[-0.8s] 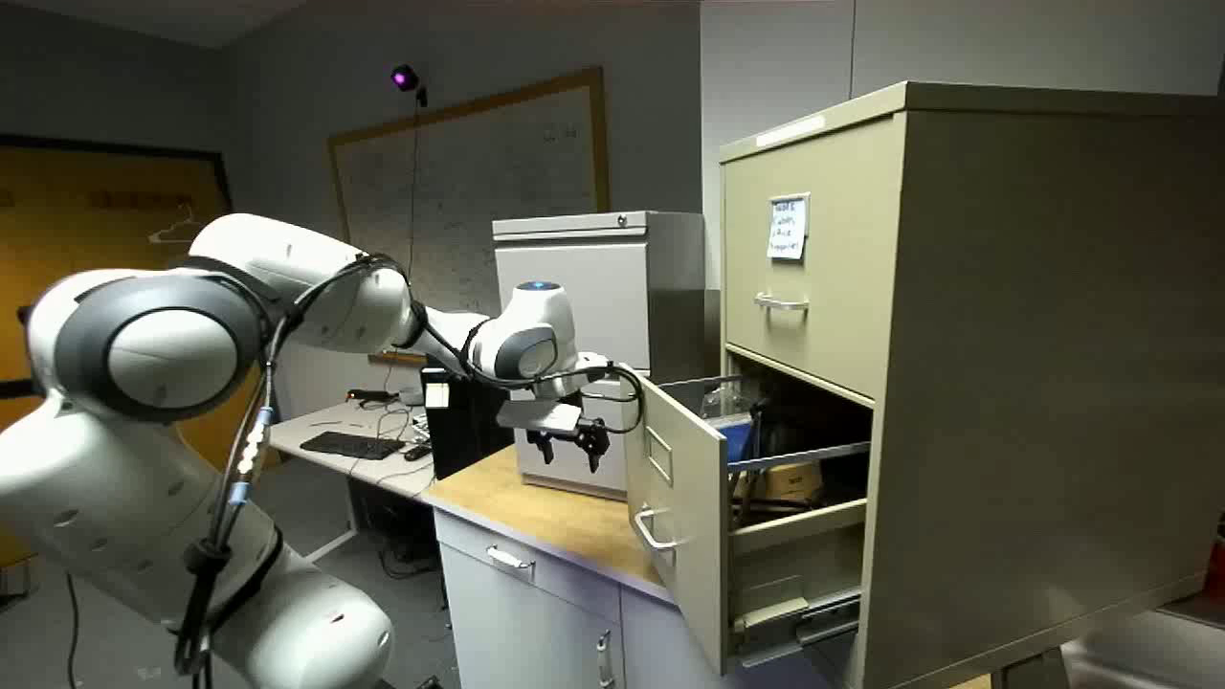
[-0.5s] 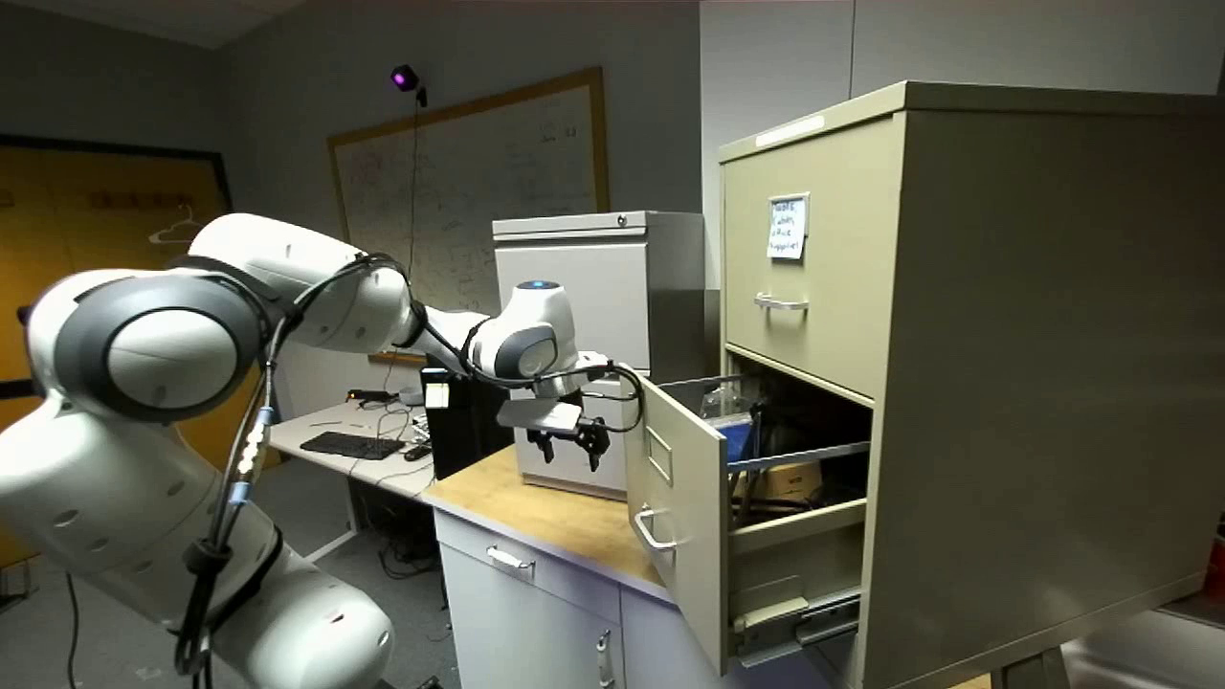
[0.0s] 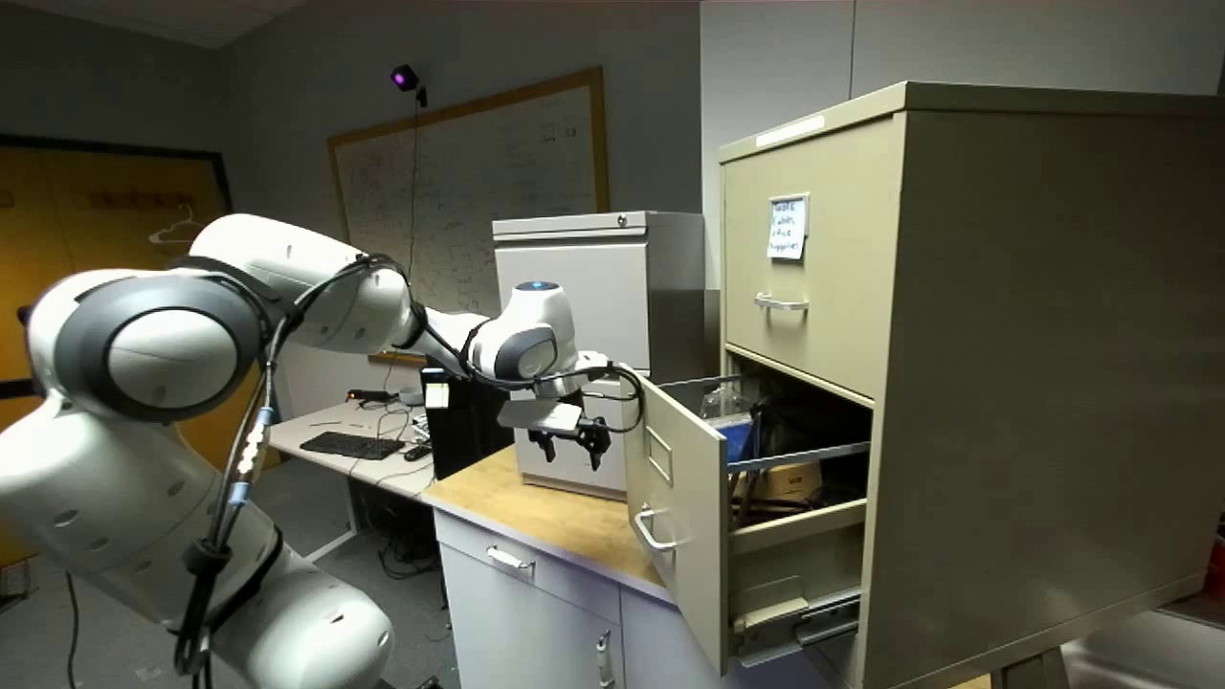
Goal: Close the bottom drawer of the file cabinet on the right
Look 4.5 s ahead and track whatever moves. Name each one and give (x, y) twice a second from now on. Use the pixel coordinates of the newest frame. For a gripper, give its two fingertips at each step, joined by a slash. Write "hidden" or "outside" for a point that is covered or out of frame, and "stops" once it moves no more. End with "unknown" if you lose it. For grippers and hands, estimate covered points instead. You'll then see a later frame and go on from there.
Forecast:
beige file cabinet drawer: (743, 501) (743, 501) (743, 501) (750, 501) (769, 494) (783, 486) (785, 486) (785, 486) (789, 484) (794, 482)
gripper: (596, 467)/(554, 460) (595, 465)/(574, 460) (596, 472)/(595, 472) (639, 475)/(639, 475) (678, 467)/(677, 466) (714, 459)/(714, 458) (718, 456)/(718, 456) (719, 452)/(719, 451) (724, 450)/(724, 449) (734, 447)/(734, 447)

